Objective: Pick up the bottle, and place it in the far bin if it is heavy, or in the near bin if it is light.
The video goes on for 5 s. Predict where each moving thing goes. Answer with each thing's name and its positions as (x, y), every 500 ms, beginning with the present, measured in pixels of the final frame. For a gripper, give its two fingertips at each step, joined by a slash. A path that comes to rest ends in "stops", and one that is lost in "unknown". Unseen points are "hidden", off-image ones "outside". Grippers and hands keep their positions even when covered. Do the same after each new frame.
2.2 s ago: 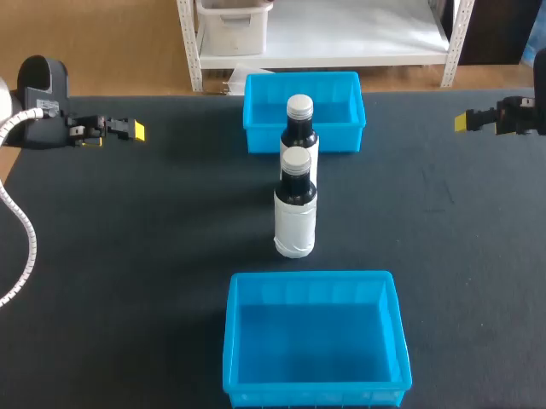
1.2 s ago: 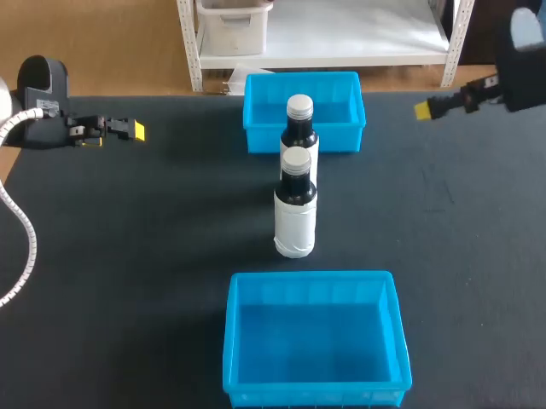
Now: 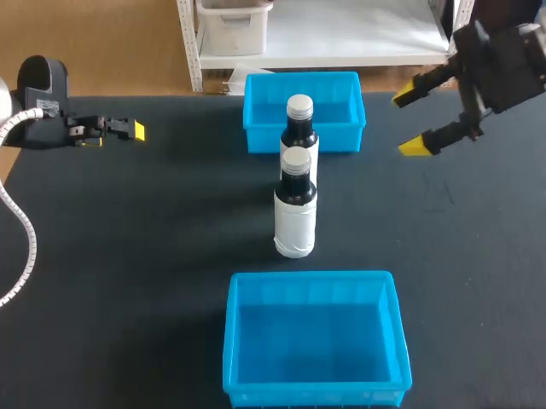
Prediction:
robot's right gripper: (403, 148)/(397, 104) (350, 173)/(342, 133) (320, 192)/(317, 152) (299, 193)/(296, 154) (292, 195)/(290, 157) (288, 195)/(285, 157) (287, 190)/(285, 162) (287, 185)/(285, 166) (286, 193)/(284, 169) (284, 190)/(282, 172) (284, 188)/(282, 170)

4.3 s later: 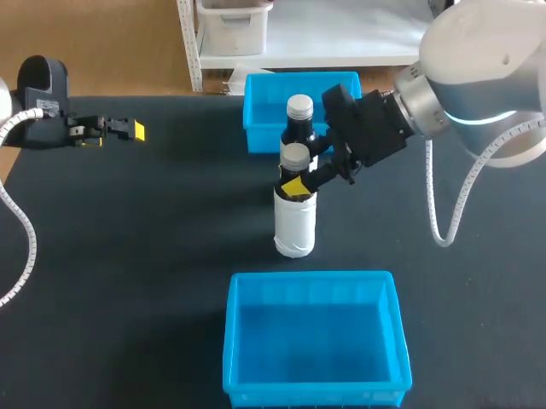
dark bottle with white wrap and cap: (295, 205) (294, 206) (299, 193) (305, 183) (307, 175) (316, 170) (363, 158) (403, 133) (443, 107) (420, 77) (376, 49)
robot's right gripper: (285, 189)/(283, 171) (284, 190)/(281, 173) (288, 177)/(286, 159) (293, 166)/(291, 147) (295, 156)/(292, 137) (303, 152)/(300, 133) (351, 139)/(350, 120) (398, 126)/(399, 106) (439, 90)/(442, 72) (428, 49)/(430, 31) (371, 28)/(371, 11)

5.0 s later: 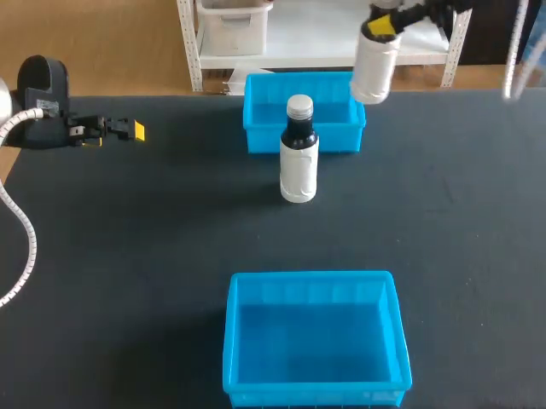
dark bottle with white wrap and cap: (376, 49) (335, 47) (304, 51) (291, 63) (283, 73) (280, 82) (278, 88) stops
robot's right gripper: (371, 28)/(371, 11) (314, 23)/(314, 7) (296, 36)/(296, 21) (280, 48)/(280, 34) (270, 57)/(272, 42) (268, 68)/(270, 54) (267, 73)/(270, 59) (266, 75)/(269, 61) (266, 81)/(273, 53) (291, 74)/(296, 46) (355, 71)/(352, 49)

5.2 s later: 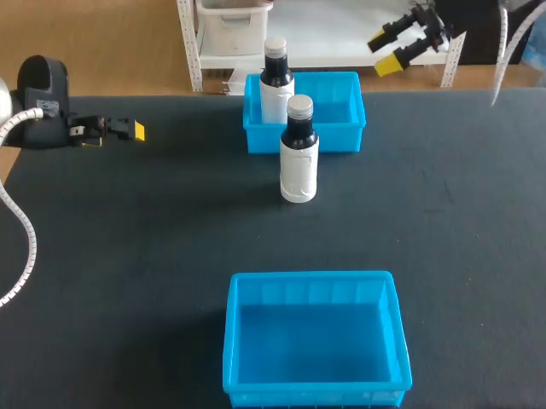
robot's right gripper: (376, 71)/(369, 50) (378, 102)/(365, 81) (344, 123)/(336, 98) (321, 134)/(319, 106) (305, 139)/(305, 111) (296, 138)/(296, 111) (295, 135)/(295, 108) (292, 136)/(292, 109) (293, 134)/(293, 109) (293, 130)/(292, 117) (291, 130)/(290, 117)

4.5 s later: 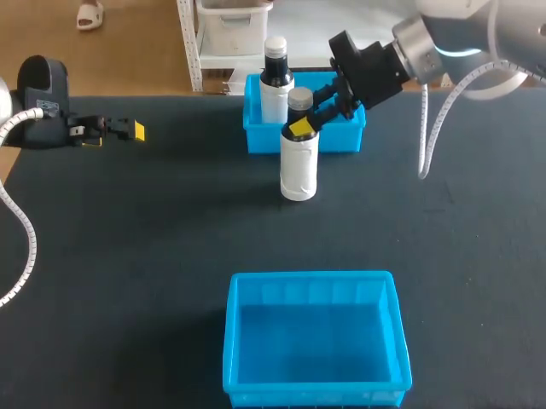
dark bottle with white wrap and cap: (299, 148) (299, 150) (299, 151) (301, 151) (310, 142) (333, 129) (377, 119) (419, 96) (421, 69) (386, 62) (350, 56)
robot's right gripper: (293, 131)/(292, 117) (291, 130)/(290, 117) (290, 133)/(289, 121) (293, 132)/(292, 119) (300, 120)/(299, 107) (321, 105)/(320, 90) (370, 99)/(370, 83) (421, 78)/(423, 61) (419, 35)/(421, 18) (373, 23)/(374, 6) (335, 31)/(335, 16)

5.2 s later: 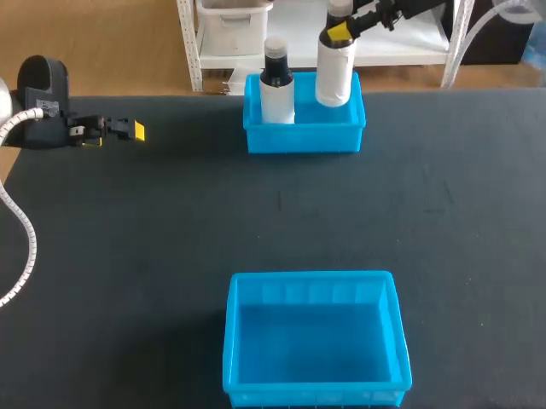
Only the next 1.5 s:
dark bottle with white wrap and cap: (336, 53) (332, 67) (329, 79) (326, 86)
robot's right gripper: (329, 35)/(328, 20) (325, 52)/(324, 38) (322, 62)/(323, 49) (317, 71)/(318, 57)

